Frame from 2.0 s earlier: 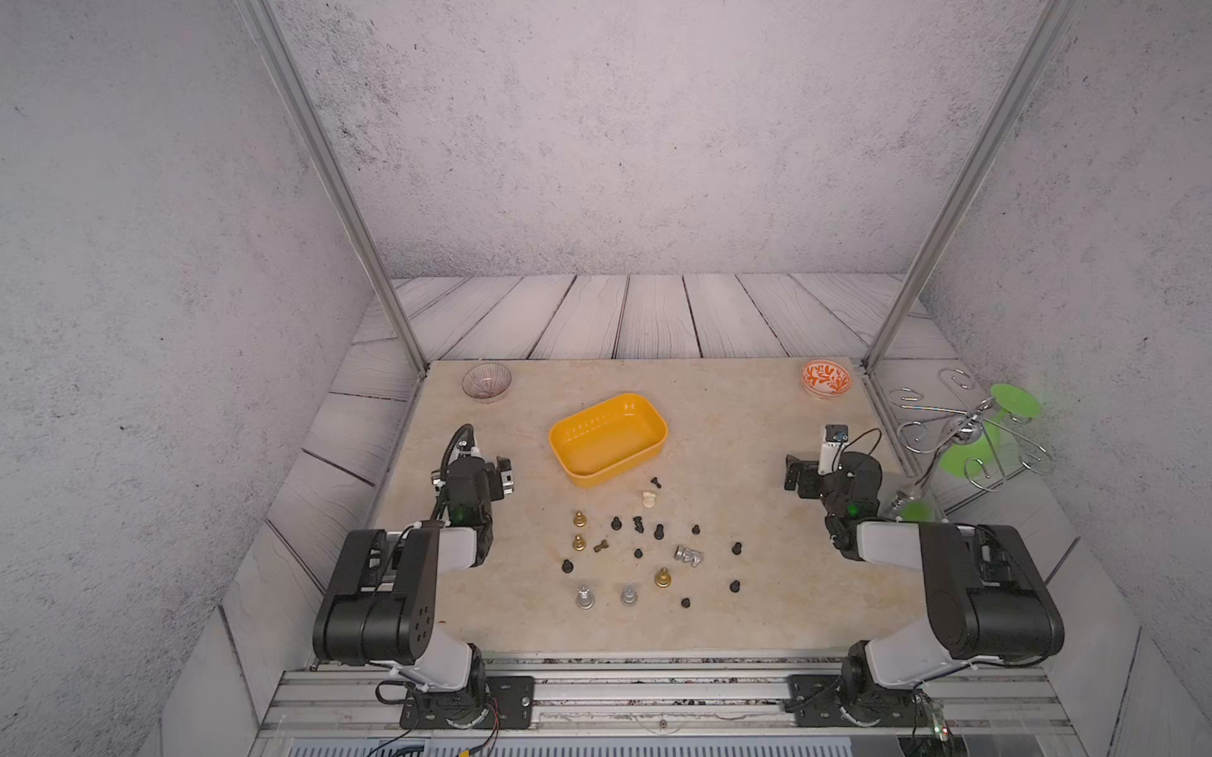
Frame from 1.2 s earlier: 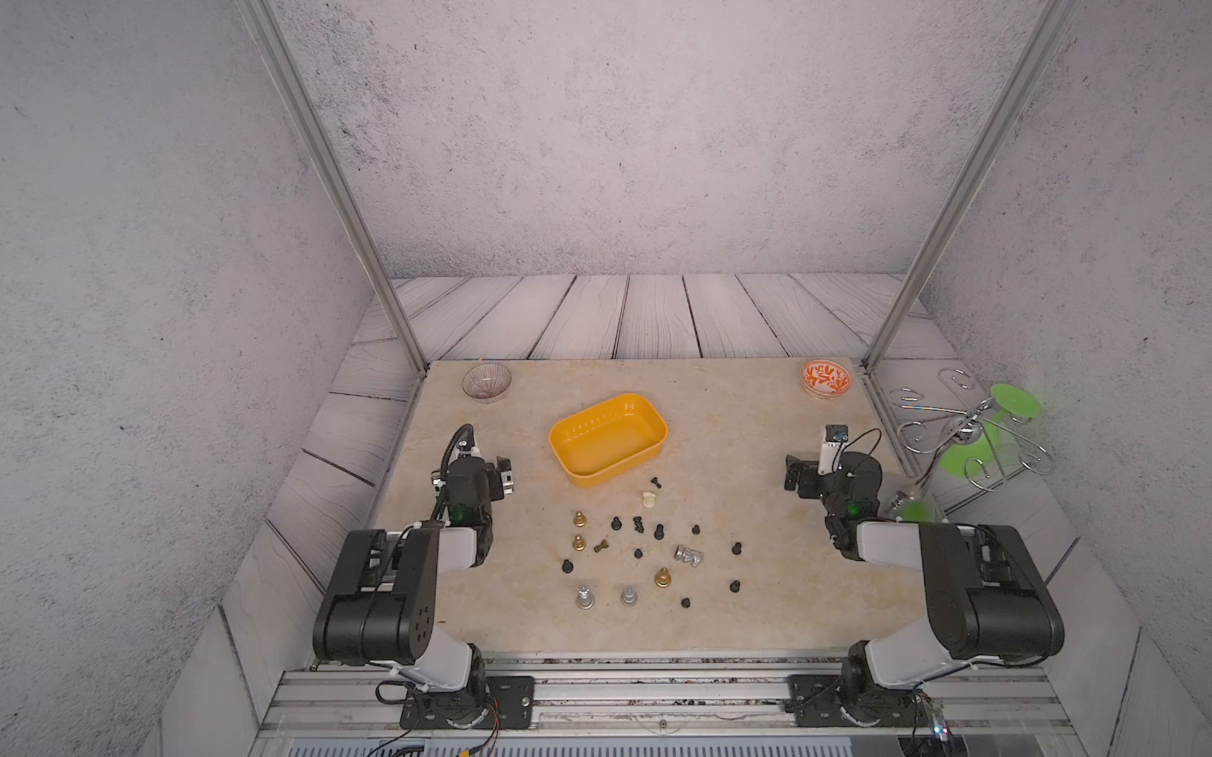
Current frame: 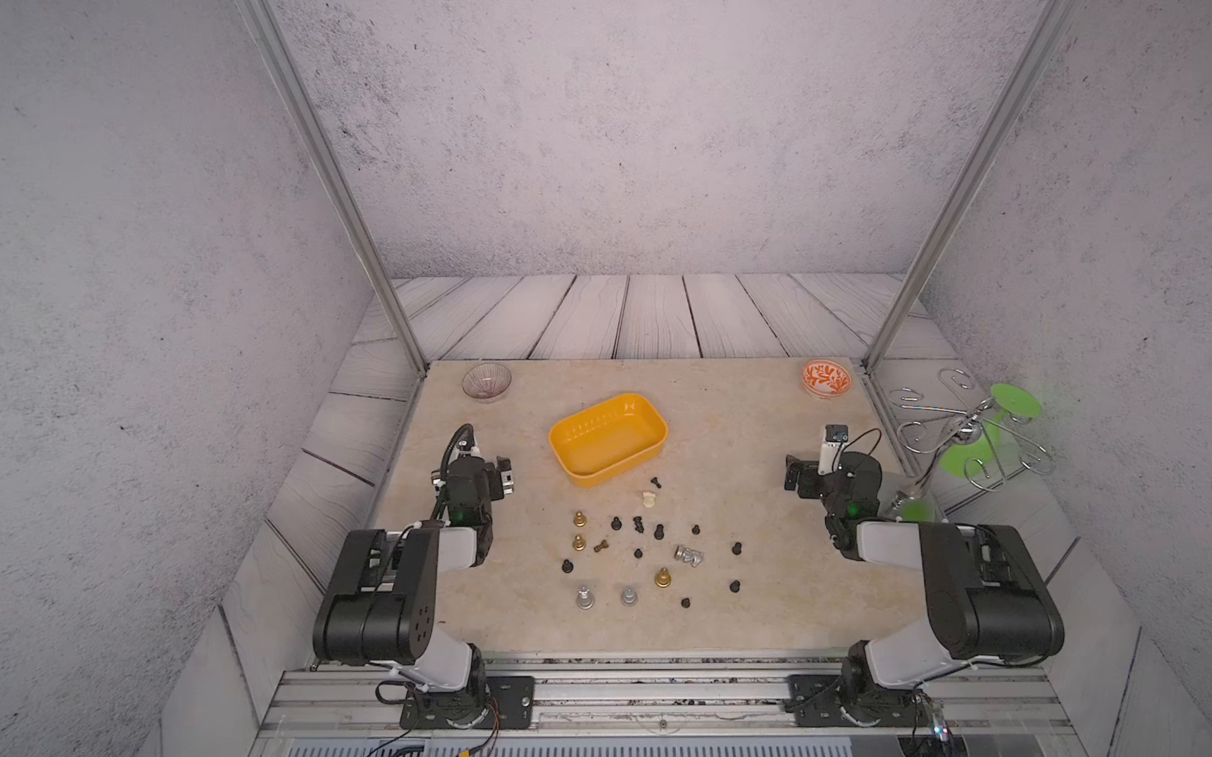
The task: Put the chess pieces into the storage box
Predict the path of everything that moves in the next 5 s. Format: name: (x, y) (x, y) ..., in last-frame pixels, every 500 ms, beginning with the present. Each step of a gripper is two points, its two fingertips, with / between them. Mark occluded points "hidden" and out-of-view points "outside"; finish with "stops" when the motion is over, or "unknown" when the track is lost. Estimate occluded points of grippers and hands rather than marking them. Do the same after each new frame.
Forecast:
robot's left gripper: (448, 469)/(495, 460) (450, 468)/(497, 459) (452, 431)/(497, 423) (523, 480)/(558, 482) (557, 508)/(583, 513) (569, 510)/(588, 514) (575, 510)/(586, 513) (577, 512)/(584, 514) (578, 499)/(585, 501) (589, 443)/(596, 446) (585, 441)/(591, 443)
robot's right gripper: (789, 458)/(834, 460) (789, 458)/(834, 460) (777, 429)/(824, 429) (722, 486)/(765, 472) (719, 497)/(762, 483) stops

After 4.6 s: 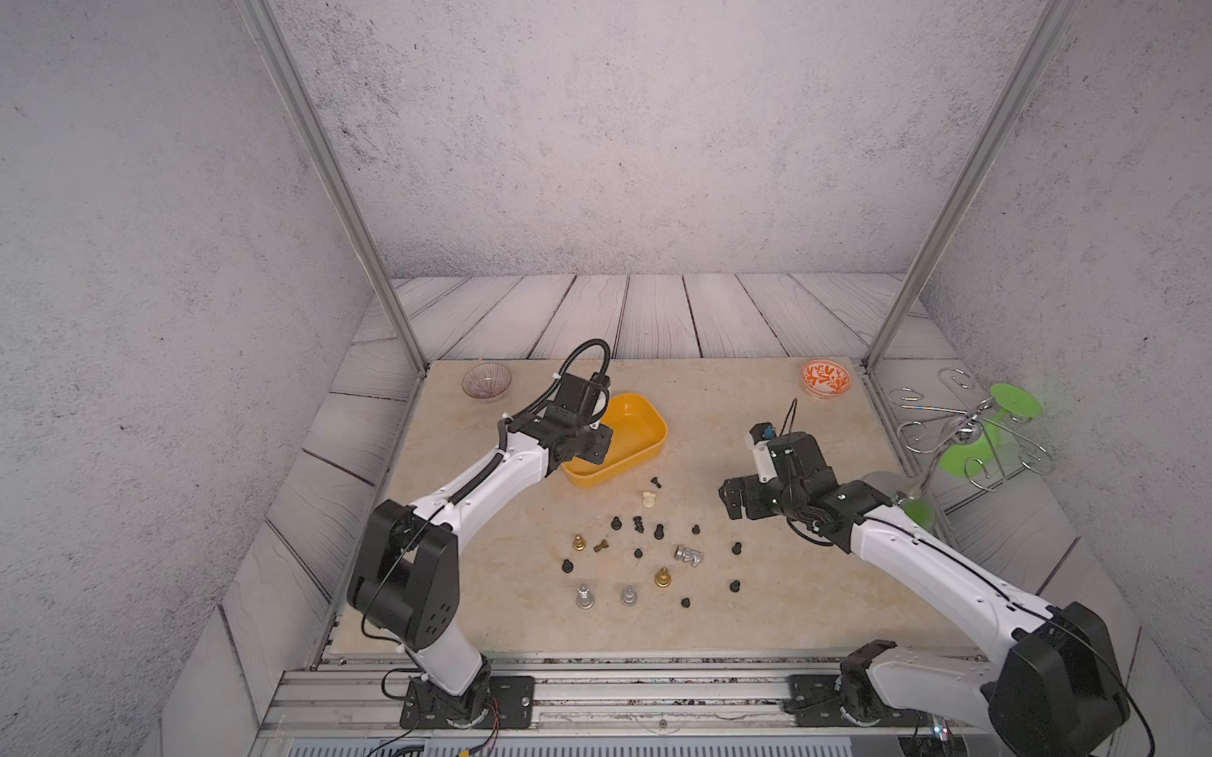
robot's left gripper: (590, 435)/(596, 437) (586, 443)/(592, 445) (585, 452)/(592, 454) (584, 452)/(594, 455) (577, 439)/(587, 441) (556, 457)/(567, 460) (555, 467)/(566, 469) stops
robot's right gripper: (722, 492)/(767, 484) (721, 492)/(766, 484) (721, 492)/(766, 485) (720, 495)/(765, 488) (700, 490)/(744, 479) (664, 498)/(700, 479) (647, 497)/(670, 481) (642, 503)/(657, 489) stops

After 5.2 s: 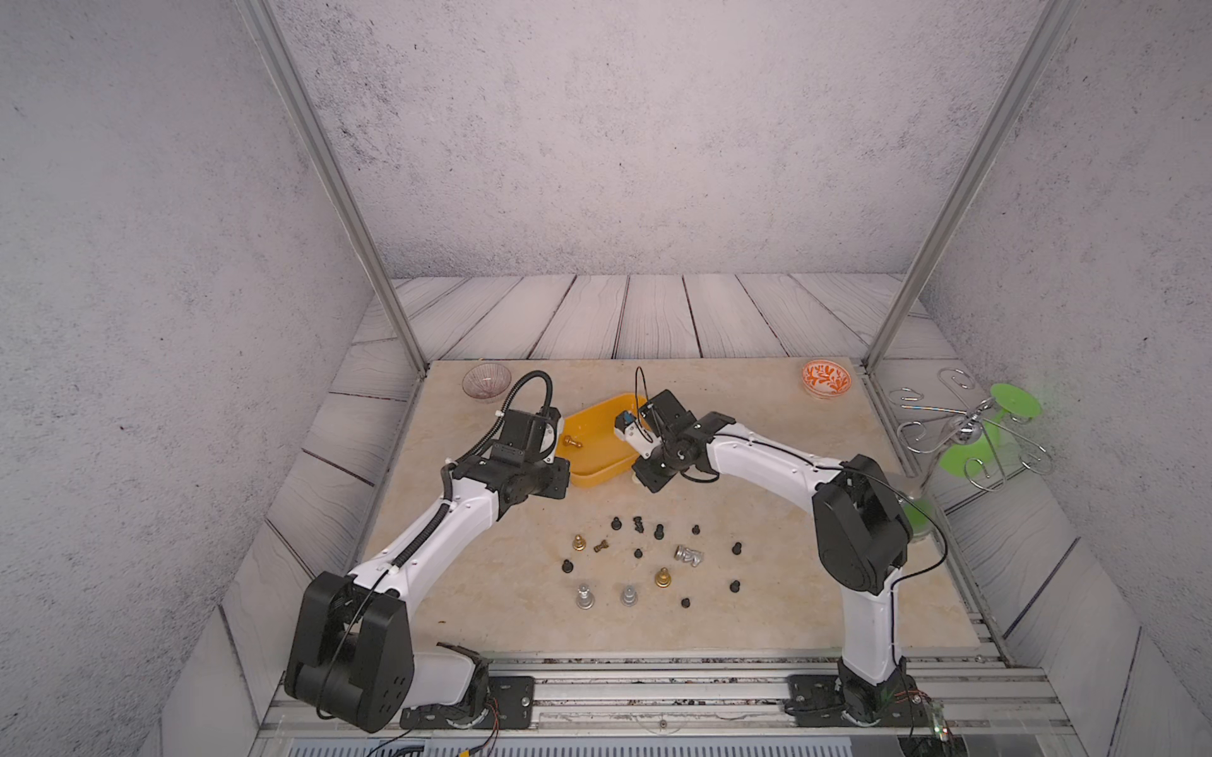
robot's left gripper: (555, 472)/(562, 473) (554, 474)/(562, 475) (556, 478)/(564, 479) (559, 482)/(567, 483) (558, 482)/(566, 483) (557, 487)/(565, 488) (558, 511)/(566, 512) (571, 529)/(582, 532) (573, 534)/(587, 538) (575, 538)/(584, 540) (580, 521)/(586, 523)
robot's right gripper: (637, 477)/(640, 474) (606, 423)/(609, 421) (590, 428)/(593, 426) (586, 430)/(590, 427) (580, 423)/(588, 418) (593, 442)/(601, 437) (630, 441)/(639, 435) (670, 485)/(680, 479) (678, 486)/(689, 480) stops

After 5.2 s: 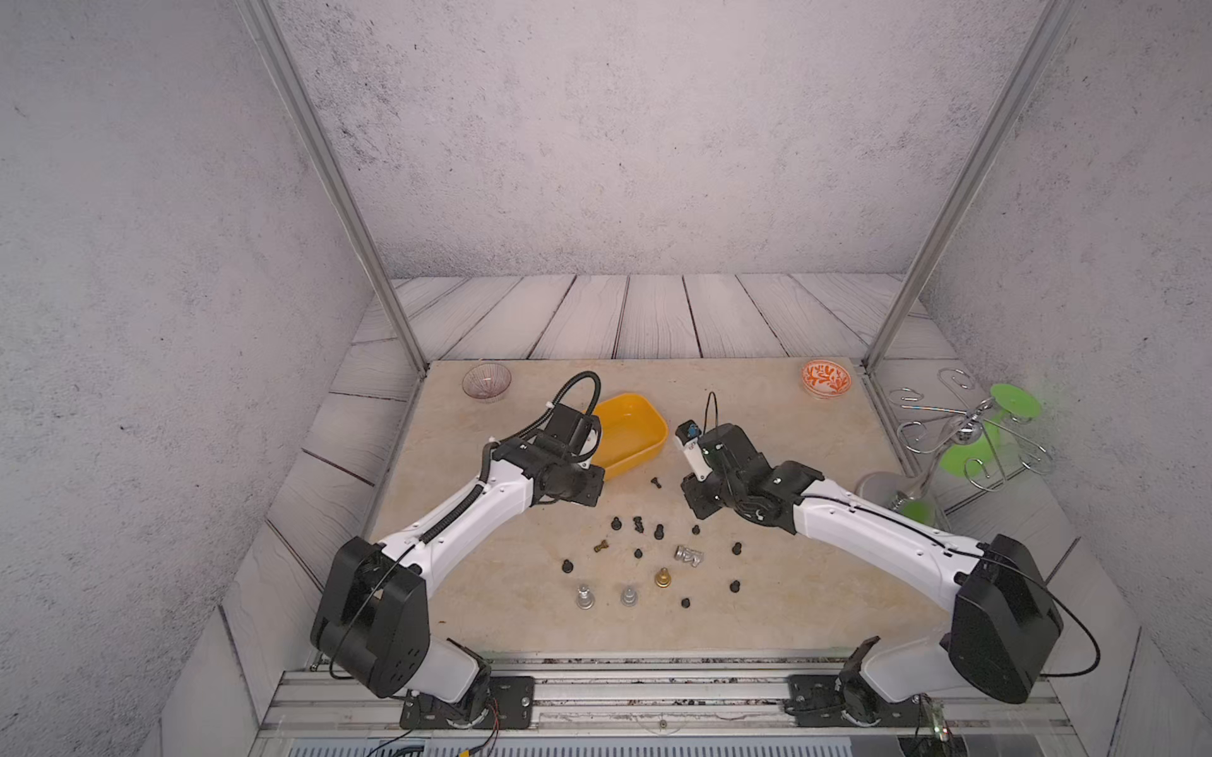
robot's left gripper: (587, 487)/(594, 488) (573, 443)/(579, 444) (574, 443)/(580, 445) (572, 443)/(583, 445) (568, 437)/(580, 439) (564, 446)/(575, 447) (562, 452)/(574, 453) (564, 464)/(576, 465) stops
robot's right gripper: (684, 487)/(695, 480) (690, 483)/(701, 477) (695, 487)/(707, 481) (696, 488)/(708, 481) (696, 492)/(707, 485) (678, 510)/(689, 503) (658, 520)/(673, 509) (651, 527)/(664, 517) stops

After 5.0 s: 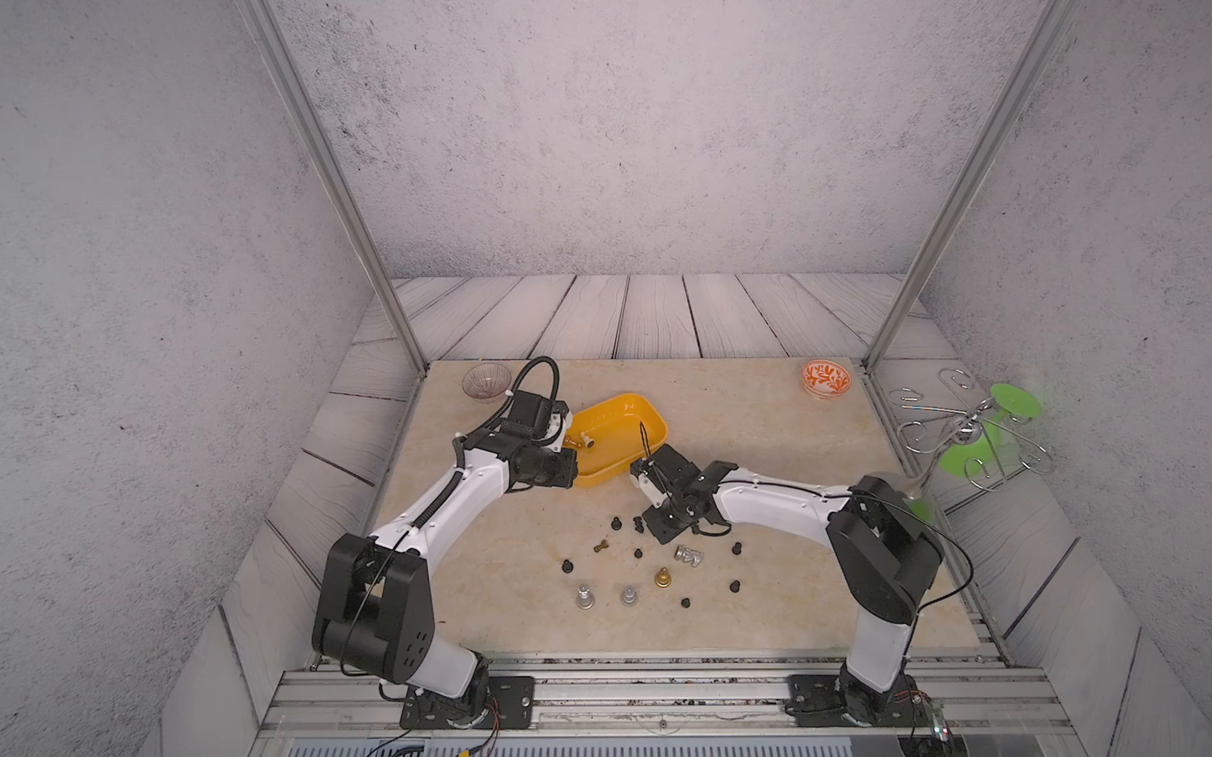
robot's left gripper: (564, 472)/(575, 473) (563, 469)/(575, 470) (559, 474)/(571, 475) (557, 481)/(569, 482) (556, 484)/(568, 485) (557, 484)/(569, 486) (560, 486)/(572, 487) (586, 505)/(598, 508) (608, 514)/(621, 519) (609, 519)/(621, 523) (618, 517)/(623, 519)
robot's right gripper: (654, 526)/(659, 523) (635, 485)/(639, 481) (613, 441)/(617, 438) (600, 440)/(604, 437) (596, 445)/(602, 441) (595, 447)/(603, 442) (600, 451)/(607, 446) (641, 448)/(649, 443) (681, 486)/(690, 481) (691, 498)/(700, 494) (691, 498)/(701, 493)

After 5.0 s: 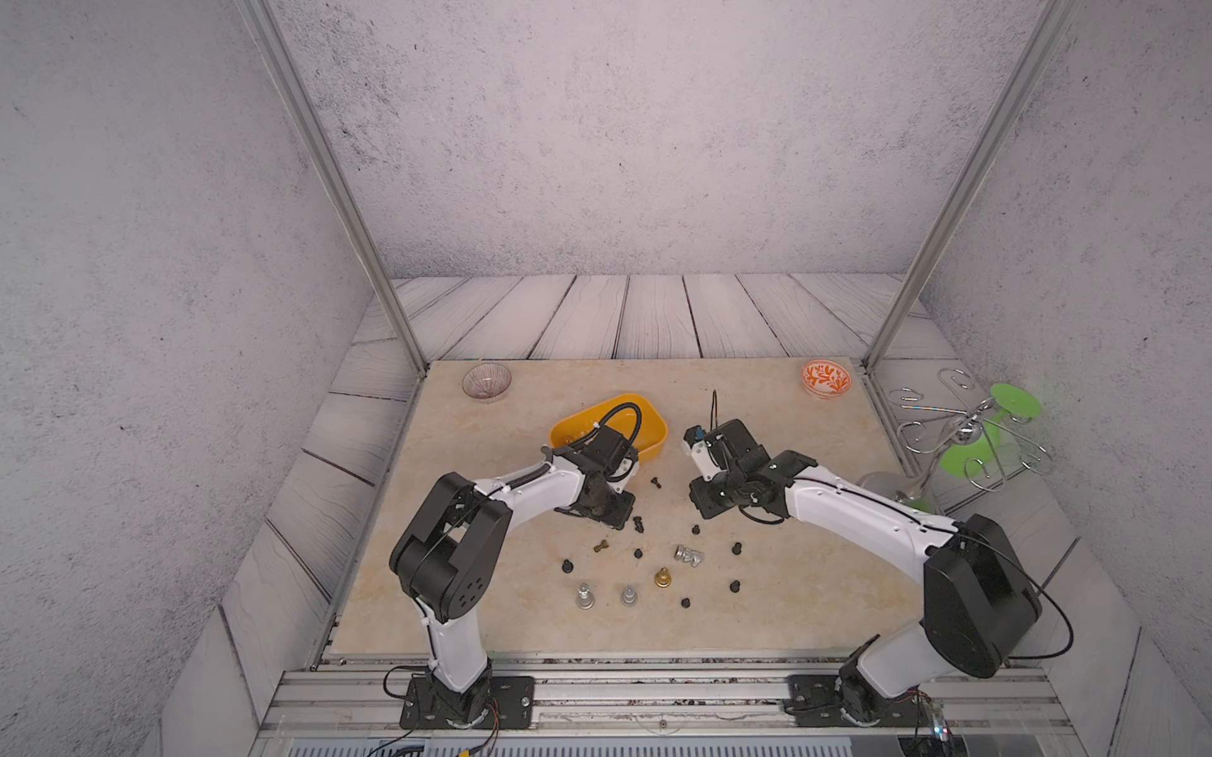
robot's left gripper: (618, 517)/(623, 519) (615, 514)/(620, 516) (607, 462)/(612, 465) (587, 448)/(592, 450) (587, 447)/(592, 448) (585, 444)/(595, 447) (584, 440)/(594, 443) (570, 458)/(581, 461) (559, 487)/(571, 489) (555, 498)/(567, 500) (555, 500)/(567, 501)
robot's right gripper: (691, 498)/(701, 493) (692, 498)/(701, 493) (693, 494)/(702, 489) (694, 492)/(704, 488) (696, 491)/(705, 487) (696, 492)/(706, 488) (696, 493)/(706, 489) (693, 495)/(702, 491) (683, 500)/(694, 495) (644, 512)/(660, 502) (630, 517)/(646, 507)

